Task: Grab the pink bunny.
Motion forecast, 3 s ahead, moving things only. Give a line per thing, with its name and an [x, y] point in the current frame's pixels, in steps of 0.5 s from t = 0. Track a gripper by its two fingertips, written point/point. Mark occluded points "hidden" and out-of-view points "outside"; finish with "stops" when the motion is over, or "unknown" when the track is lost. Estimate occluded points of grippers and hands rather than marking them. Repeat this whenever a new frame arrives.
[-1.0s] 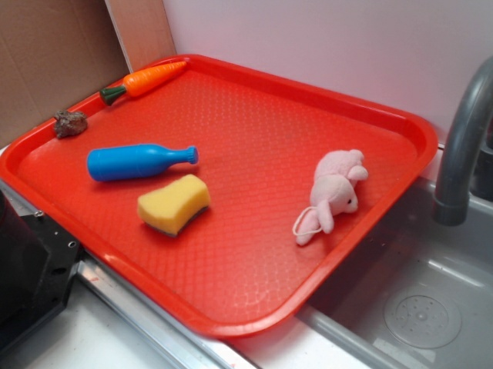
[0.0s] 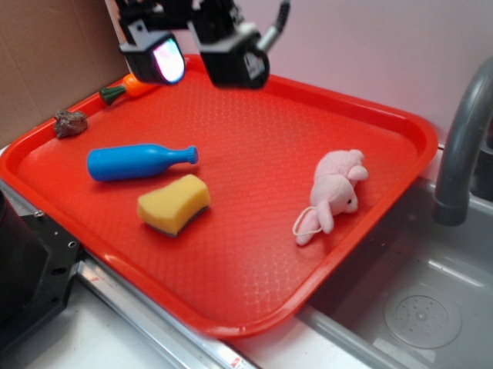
pink plush bunny: [335, 191] [335, 191] [335, 191] [336, 191] [340, 187] [274, 169] [251, 131]
robot's right gripper: [180, 81]/[243, 83] [187, 85]/[250, 86] [257, 143]/[327, 157] [304, 175]/[374, 189] [315, 191]/[371, 205] [261, 184]/[291, 204] [234, 72]/[267, 97]

